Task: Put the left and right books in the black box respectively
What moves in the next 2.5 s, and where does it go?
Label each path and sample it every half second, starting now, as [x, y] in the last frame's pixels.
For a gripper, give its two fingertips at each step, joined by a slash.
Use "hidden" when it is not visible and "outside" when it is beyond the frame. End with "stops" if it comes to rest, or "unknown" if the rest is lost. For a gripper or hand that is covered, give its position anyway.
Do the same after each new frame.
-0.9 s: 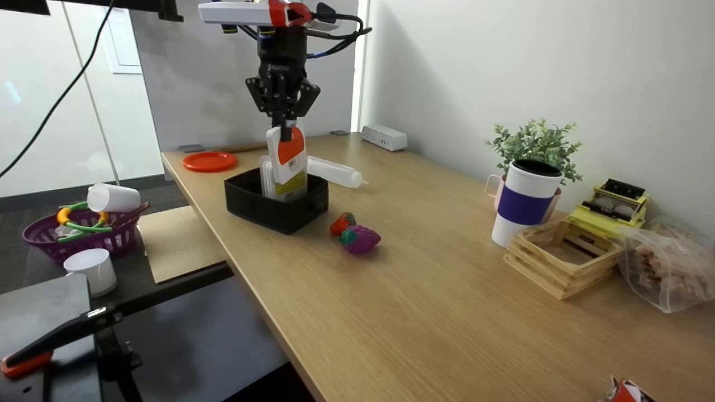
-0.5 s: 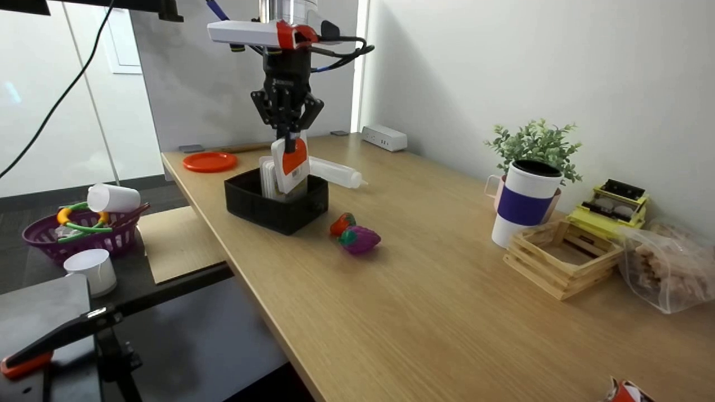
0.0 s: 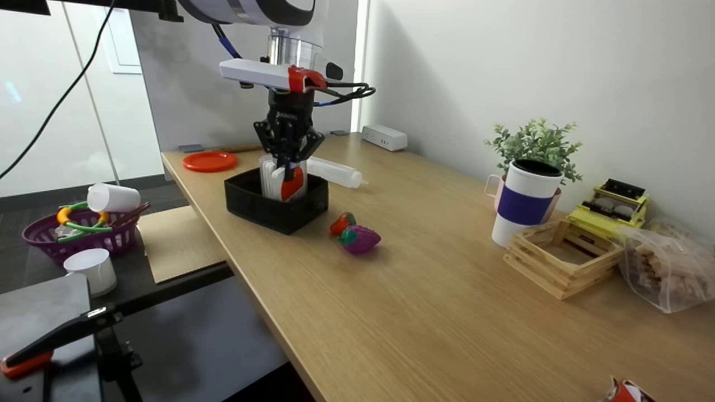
gripper: [289, 180]/[283, 178] [299, 181]/[276, 175] [298, 164]/[261, 148] [280, 147]/[245, 126] stops

